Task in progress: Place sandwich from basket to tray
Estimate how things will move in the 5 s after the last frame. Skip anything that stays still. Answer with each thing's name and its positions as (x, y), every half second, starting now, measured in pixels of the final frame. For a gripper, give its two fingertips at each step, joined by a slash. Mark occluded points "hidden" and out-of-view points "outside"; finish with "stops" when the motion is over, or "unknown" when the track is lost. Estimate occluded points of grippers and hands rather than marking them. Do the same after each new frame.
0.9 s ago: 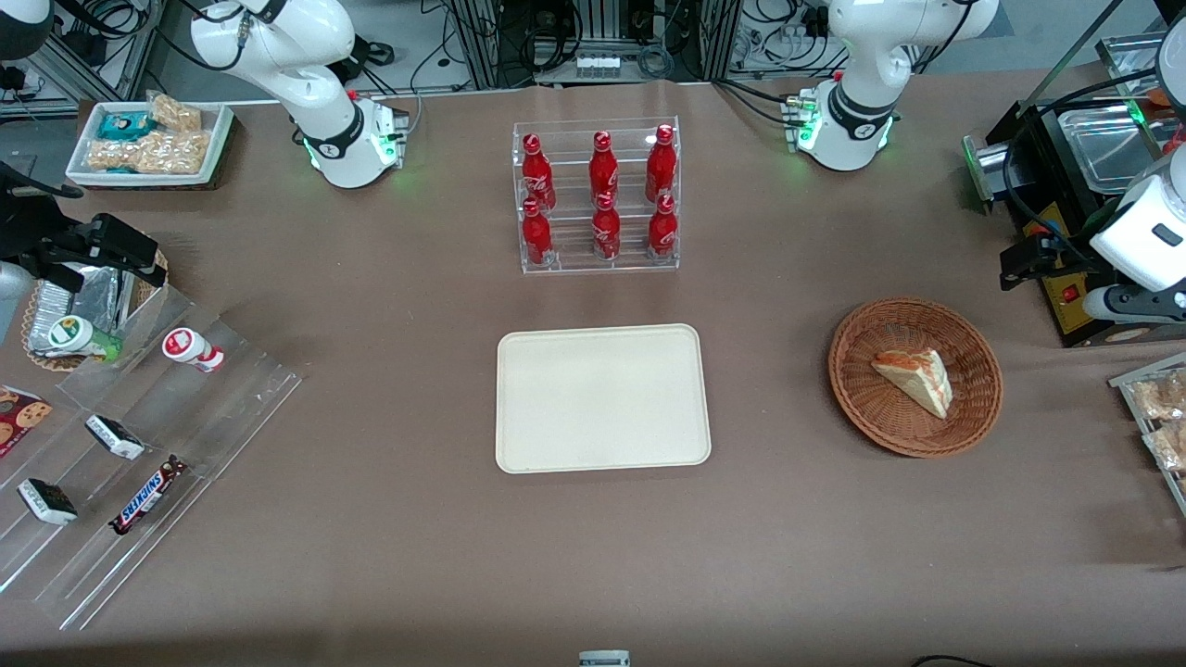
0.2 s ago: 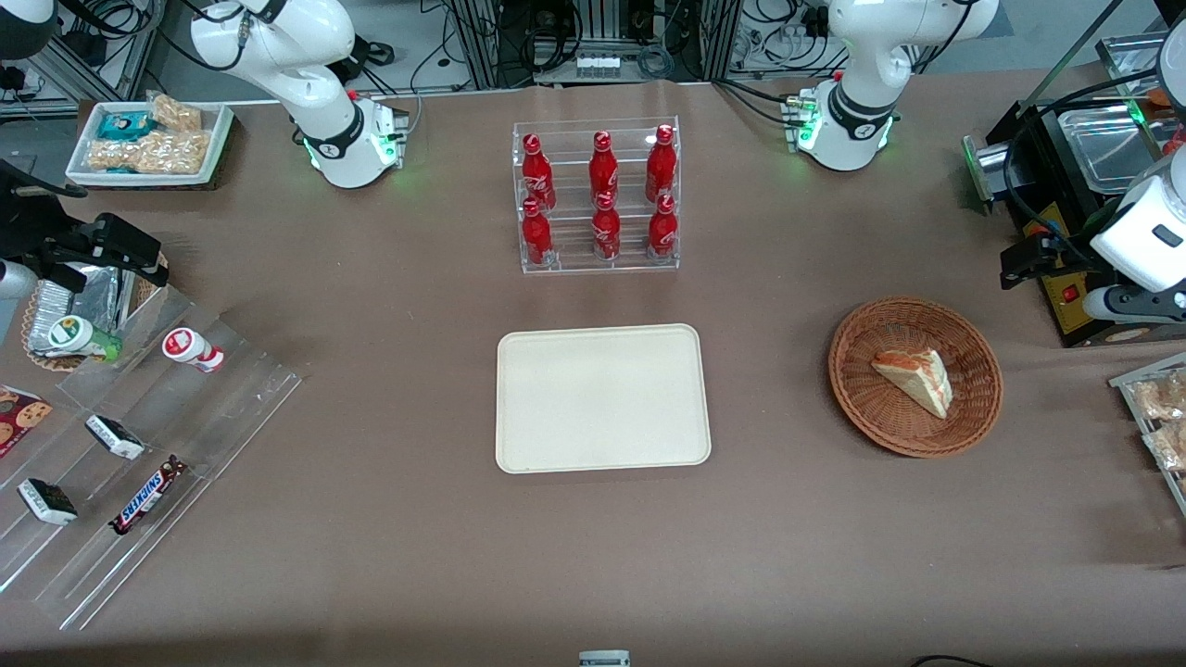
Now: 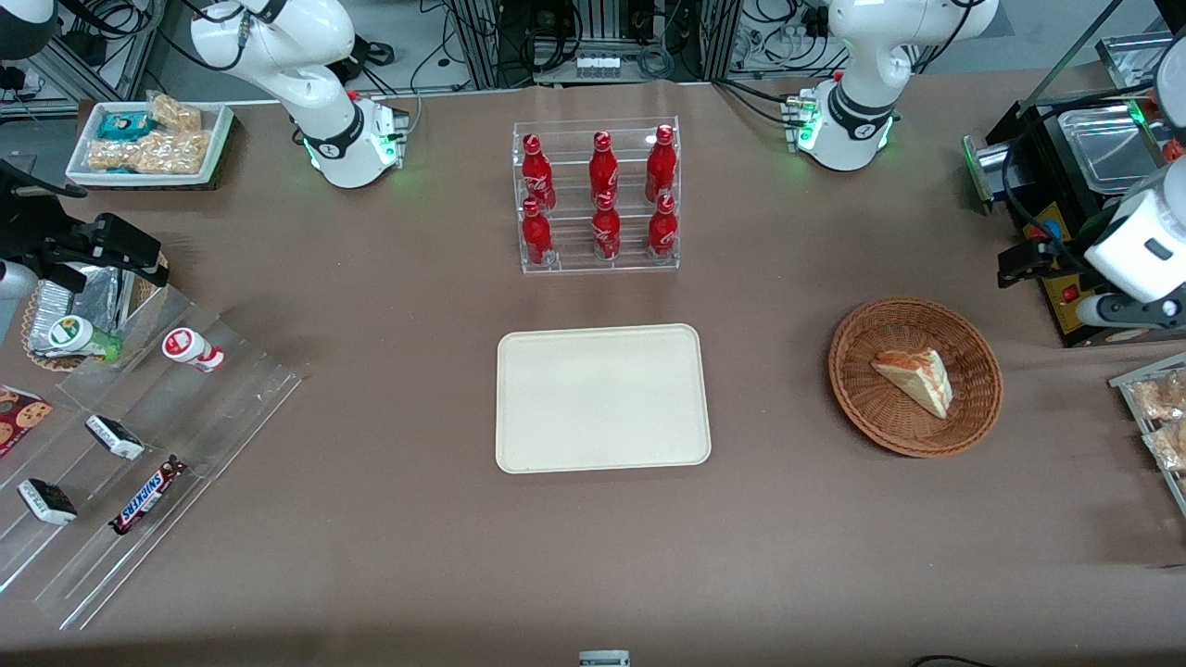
wrapped triangular sandwich: (917, 378) (917, 378) (917, 378) (917, 378) (917, 378) (866, 377) (803, 377) (716, 372) (644, 377) (603, 384) (602, 390)
gripper: (1004, 281)/(1079, 283) (967, 311)/(1032, 312) (933, 341)/(986, 326) (930, 381)/(963, 343) (914, 391)/(936, 350) (921, 376)/(928, 358) (866, 379)/(874, 367) (712, 358)/(718, 353) (625, 358)/(632, 355) (594, 360)/(602, 358) (596, 369)/(610, 366)

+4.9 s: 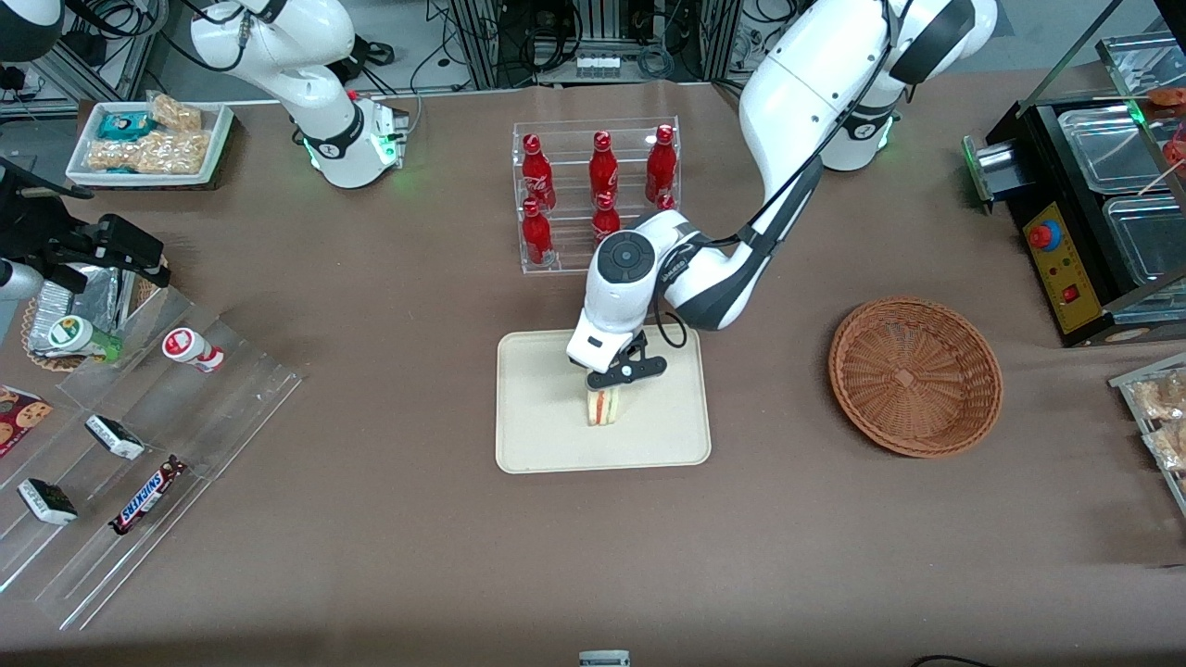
gripper: (599, 368)/(608, 366) (578, 376)/(621, 366) (625, 365)/(680, 345) (735, 383)/(789, 358) (842, 333)/(906, 316) (936, 323)/(1003, 304) (960, 324)/(1026, 302) (955, 322)/(1021, 301) (948, 320)/(1014, 299) (954, 288)/(1023, 270) (976, 247)/(1048, 244)

